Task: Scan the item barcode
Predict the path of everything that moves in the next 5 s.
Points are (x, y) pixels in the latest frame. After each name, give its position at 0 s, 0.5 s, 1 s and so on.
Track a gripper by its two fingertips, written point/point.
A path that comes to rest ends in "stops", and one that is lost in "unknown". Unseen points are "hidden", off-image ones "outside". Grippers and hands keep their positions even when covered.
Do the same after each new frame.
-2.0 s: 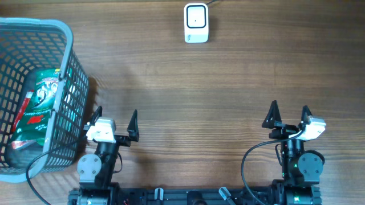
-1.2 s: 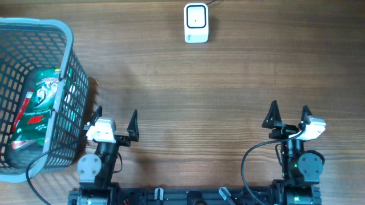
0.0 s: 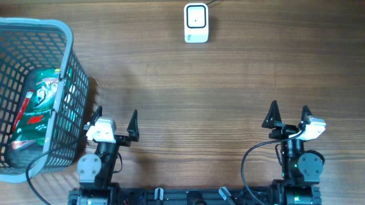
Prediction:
green 3M gloves packet: (38, 107) (38, 107) (38, 107) hidden (38, 107) (38, 107) (33, 98) (26, 84) (18, 70) (33, 81) (63, 109)
robot's left gripper: (103, 107)/(134, 111) (112, 105)/(142, 115) (90, 85)/(126, 92) (69, 51)/(106, 42) outside (15, 137)/(12, 105) (29, 146)/(27, 116) (37, 131)/(37, 112) (23, 90)/(23, 90) outside (66, 125)/(66, 125)

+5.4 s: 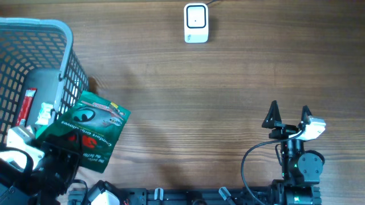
green 3M gloves packet: (87, 131) (100, 119) (133, 105) (196, 95) (233, 100) (238, 104) stops
robot's left gripper: (78, 130)/(78, 130) (91, 112)/(91, 112) (118, 108)/(118, 108) (199, 87)/(199, 87) (207, 101)/(221, 96) (150, 76)/(179, 67) (10, 96)/(23, 61) (38, 144)/(39, 113) (49, 153)/(50, 124) (52, 153)/(53, 125) (60, 142)/(63, 125)

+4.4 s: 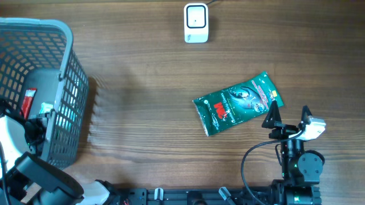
small jar with green lid: hidden hidden (18, 106) (79, 90) hidden hidden (176, 108) stops
robot's left gripper: (53, 154)/(54, 126) (63, 144)/(66, 127) (16, 115)/(21, 94) (73, 75)/(88, 57) (164, 86)/(183, 83) (173, 103)/(187, 110) (164, 104)/(186, 119) (130, 72)/(167, 74) outside/(3, 69) (36, 117)/(42, 86) (57, 131)/(63, 103)

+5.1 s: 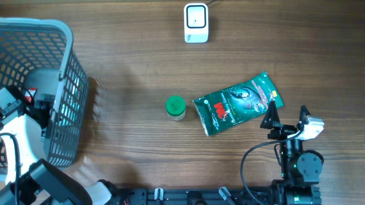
mint green wipes packet: hidden hidden (16, 91) (80, 100) (179, 116) (198, 127) (197, 134) stops
robot's left gripper: (56, 130)/(62, 102) (60, 121)/(62, 116) (23, 97)/(24, 96) (83, 101)/(84, 100) (182, 111)/(184, 111) (193, 133)/(207, 137) (180, 99)/(209, 103) (82, 54)/(119, 39) outside (23, 123)/(35, 105) (20, 131)/(47, 114)

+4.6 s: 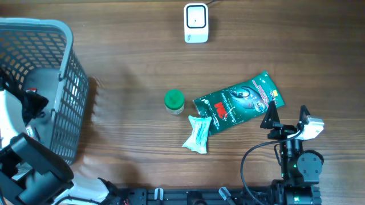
small red and white pack: (24, 138) hidden hidden hidden hidden hidden (125, 69) hidden hidden (153, 129) (153, 129)
robot's left gripper: (23, 128)/(40, 107) (22, 138)/(48, 120) (16, 147)/(41, 128) (25, 140)/(41, 129) (34, 133)/(34, 133) (35, 61)/(35, 61) (141, 92)/(141, 92) (153, 133)/(156, 133) (143, 131)/(170, 132) (133, 100)/(164, 99) (55, 70)/(92, 51)

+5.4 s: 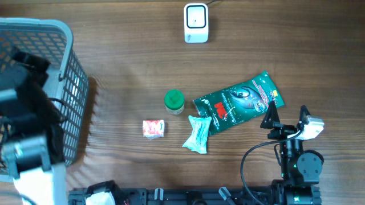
robot's left gripper: outside/(15, 50) (22, 87)/(36, 60) (9, 83)/(39, 68) (35, 90)/(63, 82) (44, 94)/(70, 88) (43, 93)/(69, 88) (47, 88)/(71, 85) (60, 81)/(84, 86) (63, 87)/(87, 90) (74, 86)/(77, 87) (56, 75)/(62, 76)

